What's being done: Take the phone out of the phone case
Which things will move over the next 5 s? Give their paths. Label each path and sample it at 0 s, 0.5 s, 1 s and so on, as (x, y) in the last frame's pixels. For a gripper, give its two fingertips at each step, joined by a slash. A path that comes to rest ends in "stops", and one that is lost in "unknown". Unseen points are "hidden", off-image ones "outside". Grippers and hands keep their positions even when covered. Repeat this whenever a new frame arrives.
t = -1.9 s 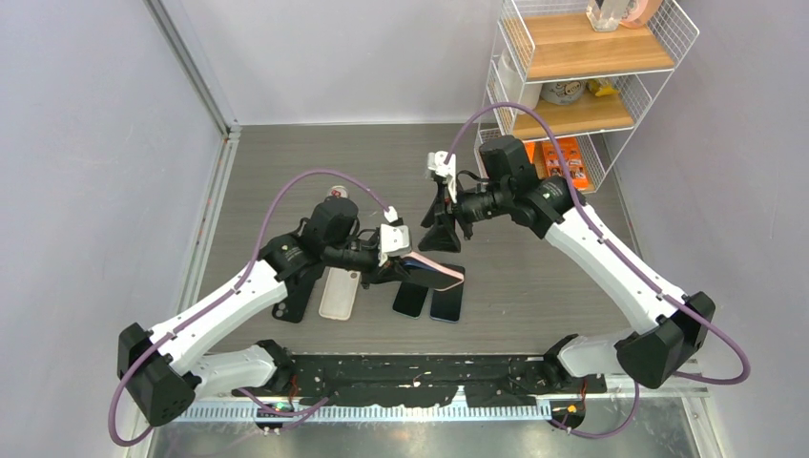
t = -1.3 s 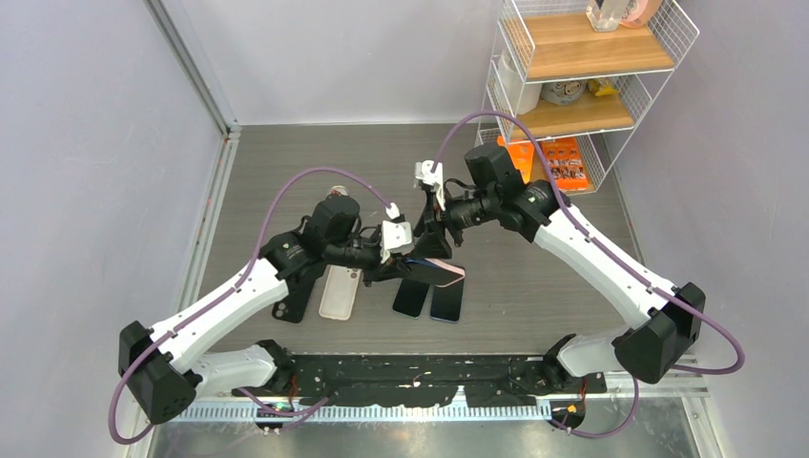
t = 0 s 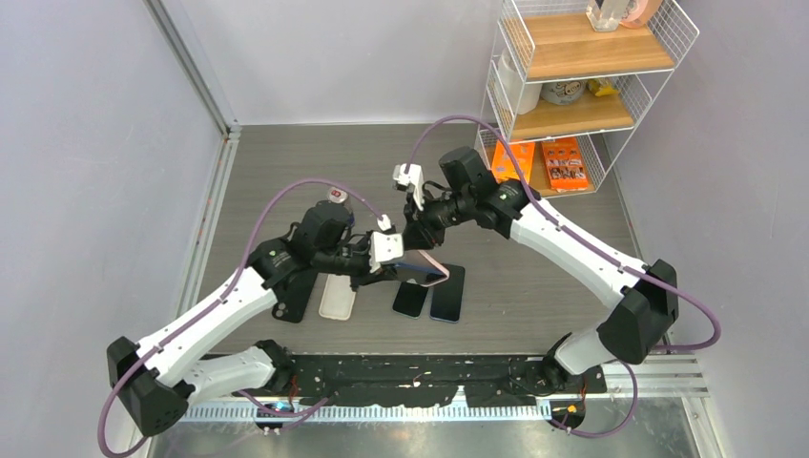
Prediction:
pink phone case: (420, 266) (411, 232) (392, 240) (382, 259) (378, 271) (376, 280) (374, 288) stops
blue phone with black screen: (415, 271) (383, 291) (358, 258) (360, 251) (362, 252) (363, 255) (361, 259) (361, 260) (360, 261) (374, 259) (394, 262)
robot's left gripper: (396, 272)/(396, 274) (365, 288)/(365, 291) (339, 260)/(340, 263) (342, 253)/(343, 256) (344, 257)/(345, 259) (344, 259)/(344, 261) (343, 262)/(344, 264) (342, 264)/(343, 266) (342, 264)/(342, 266) (348, 263)/(349, 265) (377, 262)/(377, 264)
robot's right gripper: (401, 245)/(401, 242) (401, 213)/(402, 210) (389, 218)/(391, 217) (385, 236)/(387, 236) (383, 248)/(385, 248) (382, 257)/(385, 257) (380, 273)/(386, 271) (380, 273)/(395, 267) (384, 262)/(404, 250) (425, 230)/(449, 207) (432, 276)/(437, 237)

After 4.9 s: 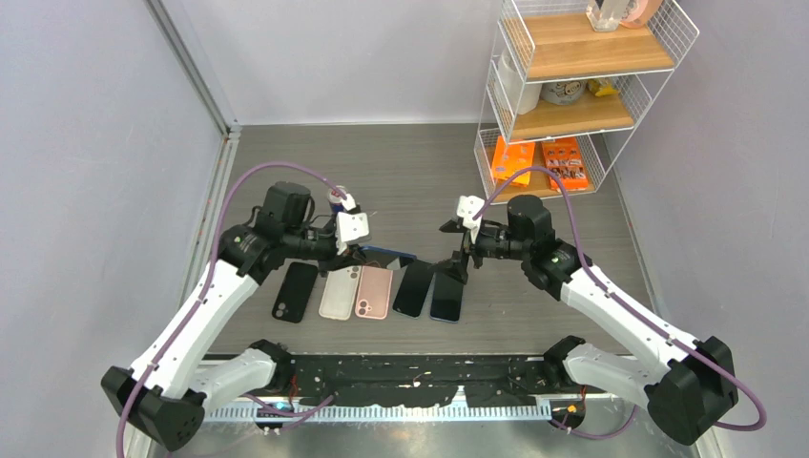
blue phone with black screen: (384, 258) (416, 272) (420, 270) (423, 267) (450, 261) (479, 257) (485, 264) (490, 270) stops
robot's left gripper: (366, 258)/(367, 260) (396, 271)/(396, 273) (406, 266)/(406, 268) (405, 263)/(405, 270) (399, 238)/(403, 275) (395, 240)/(399, 278) (395, 241)/(399, 278) (396, 242)/(400, 278) (395, 242)/(399, 280) (393, 244)/(397, 282) (390, 248)/(393, 286)
robot's right gripper: (431, 266)/(440, 230) (426, 286)/(425, 251) (418, 278)/(418, 268) (416, 272)/(416, 269) (453, 265)/(454, 264) (482, 259)/(484, 259) (487, 266)/(491, 266) (486, 266)/(499, 269) (484, 253)/(510, 257) (490, 224)/(519, 222) (488, 237)/(519, 232)

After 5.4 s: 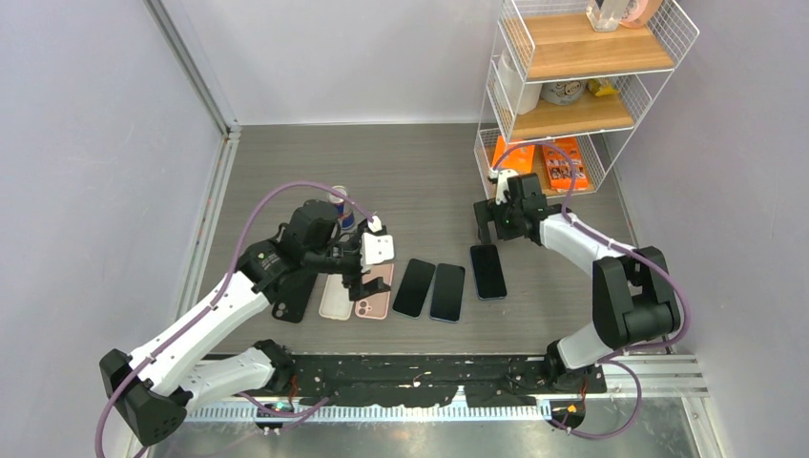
blue phone with black screen: (488, 271) (488, 271) (488, 271) (488, 272) (489, 277) (490, 286) stops
robot's right gripper: (481, 236)/(512, 228) (482, 236)/(513, 225) (481, 239)/(511, 228) (482, 241)/(511, 229) (490, 248)/(519, 234) (495, 259)/(523, 243) (491, 265)/(518, 247) (501, 259)/(526, 235) (519, 300)/(534, 269) (513, 302)/(525, 271) (502, 299)/(513, 267)

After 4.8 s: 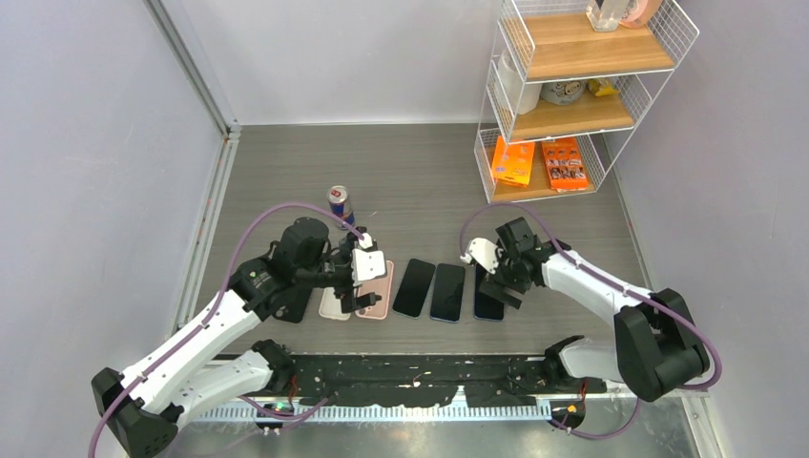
robot's left gripper: (377, 254)/(382, 297) (374, 255)/(380, 298) (373, 257)/(378, 300) (371, 257)/(377, 300) (370, 257)/(376, 300) (365, 257)/(373, 298) (334, 240)/(357, 274) (275, 233)/(313, 249) (242, 235)/(285, 234) (245, 235)/(287, 232) (254, 238)/(295, 240)
robot's right gripper: (507, 300)/(519, 269) (502, 298)/(512, 266) (512, 286)/(524, 254) (507, 271)/(520, 240) (498, 272)/(511, 241) (499, 271)/(514, 240) (496, 243)/(521, 215) (503, 228)/(536, 207) (524, 213)/(564, 202) (528, 227)/(569, 215) (531, 228)/(571, 217)

